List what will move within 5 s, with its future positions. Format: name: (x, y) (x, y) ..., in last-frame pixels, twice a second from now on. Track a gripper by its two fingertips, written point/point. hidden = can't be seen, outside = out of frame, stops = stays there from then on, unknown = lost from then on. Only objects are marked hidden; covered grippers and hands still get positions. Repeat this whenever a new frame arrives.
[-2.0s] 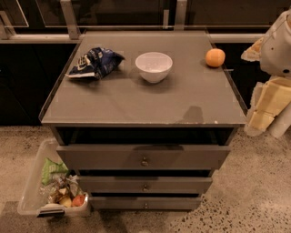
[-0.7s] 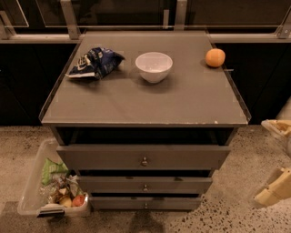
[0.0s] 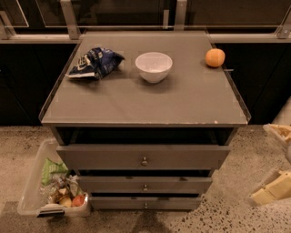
robot gripper: (264, 127)/(250, 200) (252, 137)/(233, 198) (250, 141)/(228, 197) (249, 143)/(227, 197) (245, 147)/(222, 196) (229, 141)/(209, 189) (216, 135)/(196, 182) (216, 135)/(195, 183) (215, 136)/(194, 183) (208, 137)/(188, 183) (204, 137)/(184, 182)

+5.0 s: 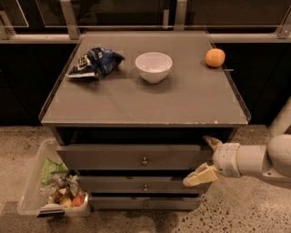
grey drawer with metal knob: (144, 147) (144, 147) (144, 147) (144, 147) (144, 147) (144, 147) (144, 148) (144, 151) (144, 153) stops
robot gripper: (204, 137)/(184, 182) (198, 130)/(181, 174) (198, 132)/(182, 176) (198, 134)/(183, 179) (198, 134)/(183, 179) (198, 135)/(183, 180) (198, 137)/(184, 182) (197, 142)/(186, 189) (195, 147)/(187, 196) (195, 149)/(188, 198) (196, 144)/(189, 193)

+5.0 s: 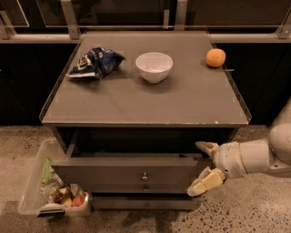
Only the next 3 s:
grey drawer with metal knob: (144, 155) (144, 155) (144, 155) (144, 155) (144, 158) (144, 163) (144, 169)
robot gripper: (196, 144)/(189, 193) (197, 140)/(189, 189) (192, 141)/(186, 191) (185, 146)/(181, 194) (185, 154)/(183, 204) (187, 163)/(188, 218) (191, 173)/(194, 231)

